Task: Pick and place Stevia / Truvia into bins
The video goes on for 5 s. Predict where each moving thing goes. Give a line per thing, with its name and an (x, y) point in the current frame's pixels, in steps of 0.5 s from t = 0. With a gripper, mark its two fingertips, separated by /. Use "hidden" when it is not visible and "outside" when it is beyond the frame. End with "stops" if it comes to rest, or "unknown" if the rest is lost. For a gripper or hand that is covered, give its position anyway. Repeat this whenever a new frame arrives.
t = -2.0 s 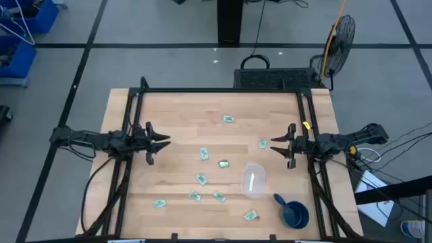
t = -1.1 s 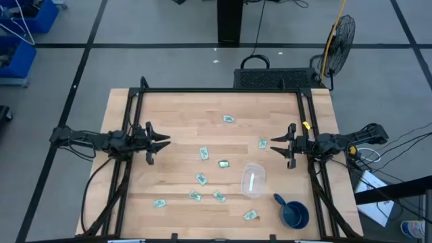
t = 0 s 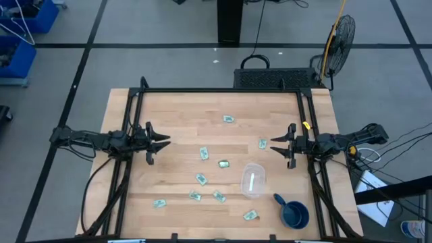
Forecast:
green sweetener packet: (263, 144) (263, 144) (263, 144) (263, 144) (263, 144) (263, 144) (263, 144) (263, 144) (262, 143) (256, 150) (248, 163)
robot's left gripper: (171, 138)/(171, 142) (171, 138)/(171, 142) (171, 138)/(171, 142) (170, 137)/(171, 142) (166, 125)/(167, 130) (169, 132)/(170, 136) (167, 126)/(169, 130) (165, 116)/(166, 120) (175, 114)/(177, 119) (180, 117)/(182, 122) (180, 118)/(182, 122)
robot's right gripper: (270, 148)/(271, 141) (270, 148)/(271, 141) (270, 148)/(271, 141) (270, 148)/(271, 141) (271, 147)/(271, 140) (272, 144)/(273, 137) (268, 135)/(270, 128) (264, 140)/(267, 136) (262, 142)/(264, 138) (253, 139)/(253, 139) (249, 170)/(249, 170)

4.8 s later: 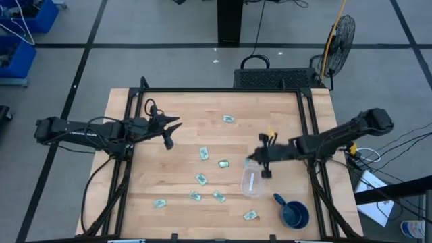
green sweetener packet: (247, 161) (248, 166) (250, 170) (250, 173) (250, 173) (250, 173) (250, 173) hidden hidden hidden (250, 173)
green sweetener packet: (228, 119) (228, 119) (228, 119) (228, 119) (228, 119) (228, 119) (229, 123) hidden hidden (246, 186) (246, 187)
robot's left gripper: (180, 118)/(182, 122) (181, 116)/(183, 121) (181, 115)/(183, 120) (181, 113)/(184, 118) (180, 108)/(182, 113) (179, 111)/(181, 115) (179, 111)/(181, 115) (179, 114)/(182, 119) (181, 116)/(183, 120) (176, 148)/(176, 153) (155, 181)/(156, 185)
robot's right gripper: (248, 159)/(248, 159) (251, 171)/(251, 170) (242, 147)/(243, 142) (228, 126)/(229, 119) (227, 120)/(230, 112) (228, 123)/(231, 117) (230, 123)/(231, 120) (241, 162)/(241, 159) (248, 191)/(248, 184) (237, 169)/(239, 160) (229, 152)/(231, 144)

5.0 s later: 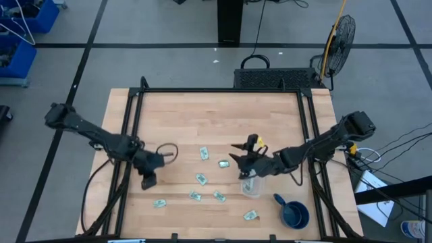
green sweetener packet: (159, 203) (159, 203) (159, 203) (178, 190) (197, 177) (210, 173) (219, 175) (227, 177) (231, 178) stops
robot's left gripper: (155, 181)/(156, 185) (152, 197)/(152, 202) (155, 200)/(155, 204) (156, 201)/(156, 201) (187, 181)/(187, 182) (230, 172)/(229, 173) (246, 173)/(246, 173) (204, 148)/(203, 151) (179, 127)/(179, 128) (172, 125)/(172, 127) (176, 130)/(176, 132)
robot's right gripper: (229, 152)/(231, 144) (221, 128)/(226, 120) (217, 132)/(220, 123) (217, 133)/(220, 124) (234, 137)/(240, 130) (251, 147)/(258, 140) (261, 154)/(267, 146) (247, 164)/(248, 155) (244, 207)/(240, 198) (248, 222)/(245, 213) (251, 220)/(248, 211)

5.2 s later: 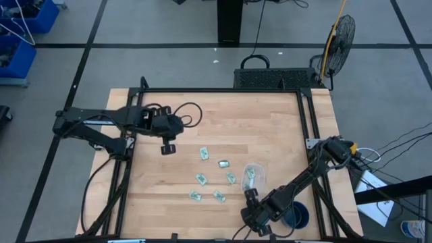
robot's left gripper: (177, 131)/(178, 132) (178, 129)/(178, 131) (178, 128)/(178, 130) (174, 135)/(174, 137) (195, 150)/(195, 152) (199, 146)/(199, 153) (198, 145)/(200, 152) (201, 145)/(203, 152) (202, 146)/(205, 152) (204, 145)/(207, 151) (205, 148)/(206, 150)
robot's right gripper: (251, 219)/(249, 212) (246, 197)/(246, 195) (253, 175)/(253, 169) (236, 163)/(236, 156) (231, 154)/(232, 148) (229, 153)/(230, 147) stops

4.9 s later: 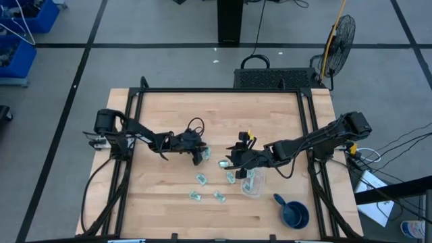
robot's left gripper: (205, 147)/(206, 151) (205, 149)/(205, 149) (201, 154)/(202, 156) (202, 149)/(204, 155) (202, 151)/(203, 153) (202, 152)/(204, 156) (200, 154)/(202, 160) stops
robot's right gripper: (226, 155)/(227, 148) (224, 152)/(225, 146) (219, 154)/(220, 149) (217, 150)/(218, 146) (217, 150)/(218, 146) (217, 151)/(218, 146) (217, 151)/(218, 146) (217, 150)/(218, 146) (208, 155)/(211, 152) (206, 165)/(205, 160) (206, 165)/(204, 160)

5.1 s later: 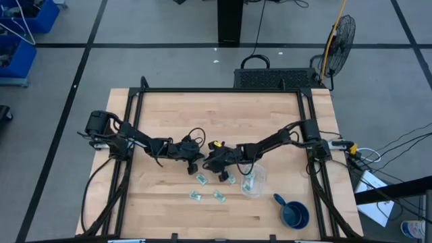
green sweetener packet: (203, 157) hidden hidden (220, 151) hidden hidden (254, 181) stops
robot's left gripper: (202, 157)/(202, 157) (202, 158)/(203, 158) (202, 155)/(203, 159) (193, 148)/(195, 153) (193, 147)/(195, 152) (193, 147)/(195, 152) (193, 153)/(194, 158) stops
robot's right gripper: (205, 166)/(204, 160) (204, 161)/(203, 159) (204, 160)/(204, 160) (218, 153)/(218, 153) (250, 169)/(250, 169) (254, 178)/(254, 175) (239, 173)/(238, 168) (226, 167)/(225, 158) (226, 169)/(226, 161) (226, 166)/(226, 161) (229, 170)/(228, 164)

